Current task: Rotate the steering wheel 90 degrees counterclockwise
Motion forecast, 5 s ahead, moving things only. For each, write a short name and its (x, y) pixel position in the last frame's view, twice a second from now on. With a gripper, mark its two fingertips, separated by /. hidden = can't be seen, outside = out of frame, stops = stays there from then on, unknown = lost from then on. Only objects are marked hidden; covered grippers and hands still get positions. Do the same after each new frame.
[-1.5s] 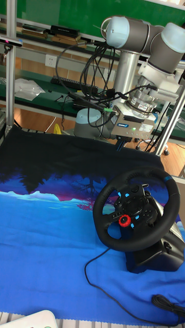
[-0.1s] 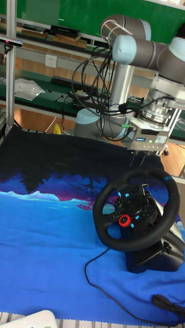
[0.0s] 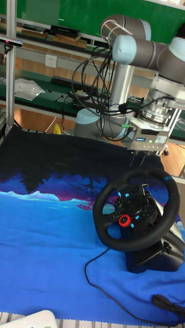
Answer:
robot gripper: (130, 166)/(140, 166) (131, 165)/(141, 166) (132, 165)/(141, 166) (132, 167)/(141, 169) (131, 169)/(140, 172) (131, 171)/(140, 174) (131, 172)/(140, 175) (132, 172)/(141, 176) (133, 173)/(141, 177) (132, 174)/(140, 178) (131, 175)/(139, 180)

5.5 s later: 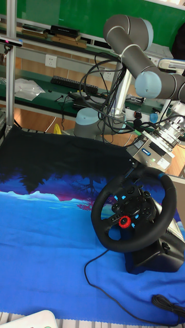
robot gripper: (126, 177)/(134, 183) (129, 176)/(137, 182) (132, 176)/(139, 181) (135, 178)/(142, 182) (137, 180)/(145, 182) (138, 180)/(146, 182) (140, 180)/(148, 182) (142, 180)/(150, 182) (144, 179)/(153, 181) (147, 178)/(155, 179) (148, 177)/(157, 178)

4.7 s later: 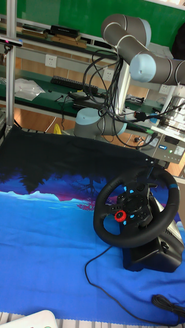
robot gripper: (148, 178)/(156, 179) (149, 176)/(157, 178) (150, 175)/(159, 177) (151, 174)/(160, 175) (151, 171)/(160, 173) (152, 168)/(161, 170) (155, 169)/(164, 172) (158, 170)/(166, 173) (161, 172)/(169, 174) (165, 173)/(173, 176) (163, 174)/(171, 177)

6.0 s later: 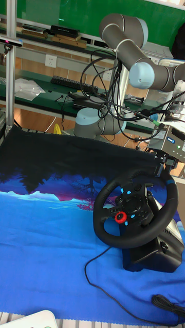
robot gripper: (158, 176)/(166, 179) (151, 174)/(159, 176) (144, 171)/(151, 173) (135, 166)/(142, 167) (132, 157)/(136, 158) (139, 154)/(141, 154) (144, 152)/(146, 153) (146, 151)/(148, 152) stops

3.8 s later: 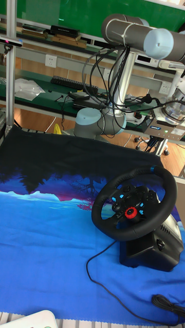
robot gripper: (146, 151)/(148, 152) (146, 151)/(148, 152) (146, 152)/(148, 152) (146, 152)/(148, 152) (145, 152)/(147, 152) (147, 153)/(150, 154) (151, 156)/(158, 159) (155, 159)/(165, 164) (155, 166)/(165, 170) (155, 173)/(163, 176) (153, 175)/(161, 177)

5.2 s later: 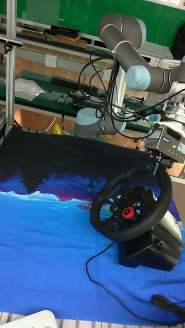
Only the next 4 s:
robot gripper: (152, 175)/(160, 177) (145, 174)/(153, 177) (139, 174)/(146, 177) (137, 172)/(144, 175) (139, 168)/(148, 169) (141, 163)/(151, 164) (129, 144)/(138, 145) (124, 144)/(130, 145) (123, 157)/(125, 157)

